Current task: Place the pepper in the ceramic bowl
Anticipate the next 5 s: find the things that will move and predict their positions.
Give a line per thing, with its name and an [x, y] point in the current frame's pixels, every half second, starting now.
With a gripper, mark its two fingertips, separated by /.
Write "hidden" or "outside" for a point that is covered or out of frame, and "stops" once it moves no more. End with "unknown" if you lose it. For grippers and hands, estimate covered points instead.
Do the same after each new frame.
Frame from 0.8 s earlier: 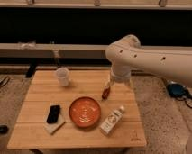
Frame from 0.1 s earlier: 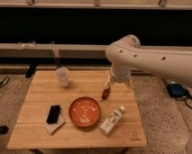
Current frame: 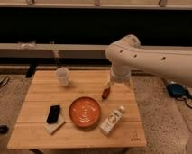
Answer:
robot's right gripper: [106, 88]/[130, 88] [106, 88]/[130, 88] [106, 88]/[130, 88] [106, 88]/[130, 88] [106, 88]/[129, 88] [97, 92]/[118, 92] [96, 91]/[115, 91] [94, 90]/[112, 90] [96, 89]/[113, 91] [97, 90]/[114, 91] [101, 92]/[112, 93]

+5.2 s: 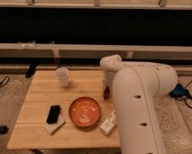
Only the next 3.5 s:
dark red pepper: [107, 93] [102, 97] [98, 102] [94, 106] [91, 110] [88, 112] [85, 111] [84, 111]
robot's right gripper: [103, 92]/[110, 93] [101, 90]/[102, 90] [95, 93]/[96, 92] [92, 105]/[94, 104] [85, 113]/[98, 108] [78, 114]/[96, 106] [77, 111]/[95, 104] [80, 99]/[98, 95]

